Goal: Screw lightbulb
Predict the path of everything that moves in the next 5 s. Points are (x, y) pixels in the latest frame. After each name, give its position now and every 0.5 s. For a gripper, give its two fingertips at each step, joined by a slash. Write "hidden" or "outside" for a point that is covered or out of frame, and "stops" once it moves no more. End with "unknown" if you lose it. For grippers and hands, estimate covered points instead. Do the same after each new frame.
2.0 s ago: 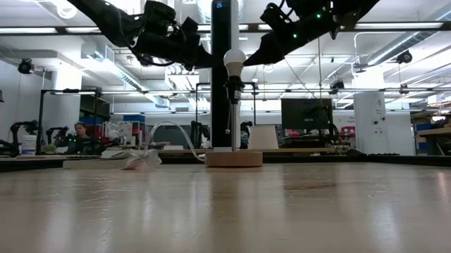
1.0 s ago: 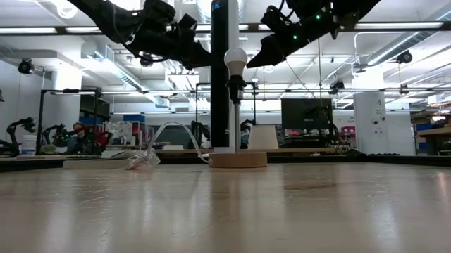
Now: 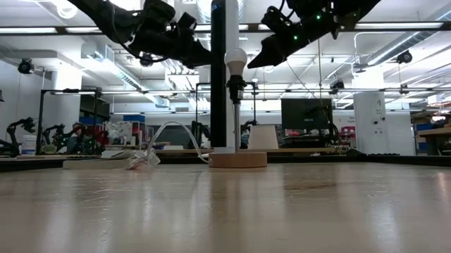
robot's left gripper: (222, 61)/(222, 61) (223, 58)/(223, 58) (221, 56)/(221, 56) (230, 34)/(230, 34) outside outside (209, 49)/(209, 49) (229, 64)/(229, 64) (230, 60)/(230, 60) stops
robot's right gripper: (249, 66)/(249, 66) (246, 63)/(246, 63) (252, 66)/(252, 66) (256, 57)/(256, 57) (274, 4)/(274, 4) outside (268, 35)/(268, 35) (248, 58)/(248, 58) (246, 53)/(246, 53) (248, 56)/(248, 56) (249, 58)/(249, 58)

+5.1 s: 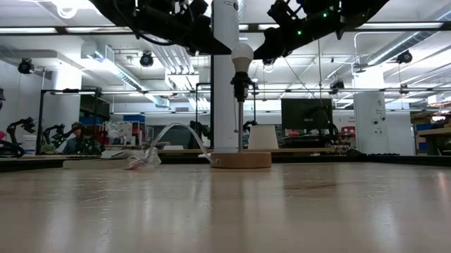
robot's left gripper: (231, 55)/(231, 55) (225, 61)/(225, 61) (230, 59)/(230, 59) (229, 63)/(229, 63) (226, 57)/(226, 57) (218, 66)/(218, 66) (226, 57)/(226, 57) (225, 61)/(225, 61) (222, 59)/(222, 59) (225, 59)/(225, 59) (220, 64)/(220, 64)
robot's right gripper: (249, 57)/(249, 57) (258, 45)/(258, 45) (253, 52)/(253, 52) (252, 54)/(252, 54) (253, 55)/(253, 55) (261, 57)/(261, 57) (249, 51)/(249, 51) (250, 55)/(250, 55) (255, 53)/(255, 53) (251, 55)/(251, 55) (255, 60)/(255, 60)

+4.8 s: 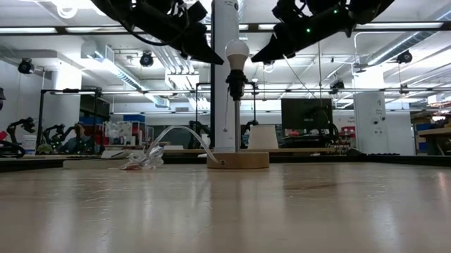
robot's left gripper: (223, 62)/(223, 62) (226, 57)/(226, 57) (223, 61)/(223, 61) (231, 55)/(231, 55) (226, 61)/(226, 61) (232, 56)/(232, 56) (232, 55)/(232, 55) (231, 52)/(231, 52) (233, 51)/(233, 51) (232, 50)/(232, 50) (236, 47)/(236, 47)
robot's right gripper: (253, 59)/(253, 59) (251, 54)/(251, 54) (255, 62)/(255, 62) (252, 58)/(252, 58) (257, 66)/(257, 66) (254, 59)/(254, 59) (262, 70)/(262, 70) (257, 50)/(257, 50) (258, 60)/(258, 60) (260, 47)/(260, 47) (258, 58)/(258, 58)

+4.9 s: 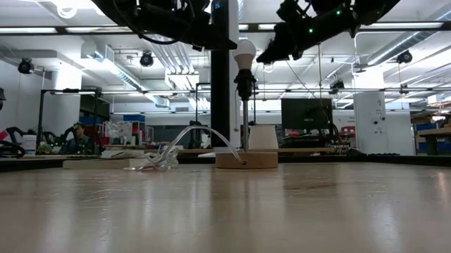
white light bulb: (245, 55) (246, 55) (245, 55) (246, 56) (247, 56) (247, 56) (247, 55) (248, 55) (250, 55) (250, 56) (255, 53)
lamp with round wooden base: (247, 124) (247, 124) (247, 125) (247, 125) (248, 125) (250, 125) (250, 125) (250, 125) (252, 125) (253, 125) (257, 124)
robot's left gripper: (236, 46)/(236, 46) (233, 47)/(233, 47) (237, 43)/(237, 43) (230, 53)/(230, 53) (235, 54)/(235, 54) (232, 55)/(232, 55) (240, 46)/(240, 46) (234, 51)/(234, 51) (241, 46)/(241, 46) (234, 53)/(234, 53) (243, 48)/(243, 48)
robot's right gripper: (258, 59)/(258, 59) (262, 48)/(262, 48) (259, 54)/(259, 54) (259, 50)/(259, 50) (260, 56)/(260, 56) (259, 54)/(259, 54) (260, 54)/(260, 54) (258, 47)/(258, 47) (261, 55)/(261, 55) stops

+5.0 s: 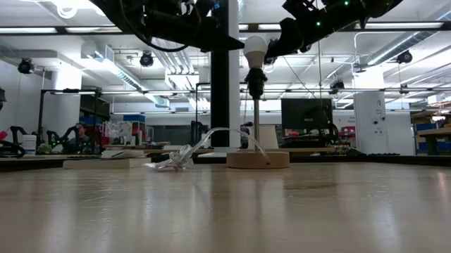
robot's right gripper: (264, 54)/(264, 54) (270, 54)/(270, 54) (265, 47)/(265, 47) (266, 57)/(266, 57) (268, 51)/(268, 51) (268, 50)/(268, 50) (273, 43)/(273, 43) (267, 50)/(267, 50) (271, 59)/(271, 59) (274, 48)/(274, 48) (268, 48)/(268, 48)

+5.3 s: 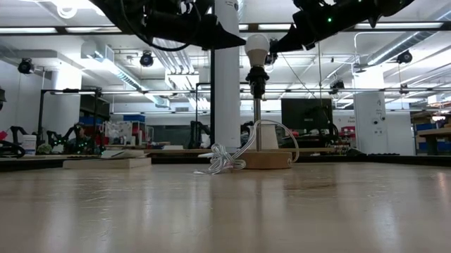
robot's left gripper: (245, 43)/(245, 43) (243, 43)/(243, 43) (245, 47)/(245, 47) (242, 43)/(242, 43) (244, 51)/(244, 51) (246, 43)/(246, 43) (244, 50)/(244, 50) (249, 41)/(249, 41) (246, 59)/(246, 59) (249, 62)/(249, 62) (251, 55)/(251, 55)
robot's right gripper: (268, 50)/(268, 50) (276, 57)/(276, 57) (269, 49)/(269, 49) (274, 54)/(274, 54) (268, 47)/(268, 47) (272, 53)/(272, 53) (269, 45)/(269, 45) (274, 54)/(274, 54) (272, 57)/(272, 57) (260, 63)/(263, 66) (256, 55)/(259, 57)

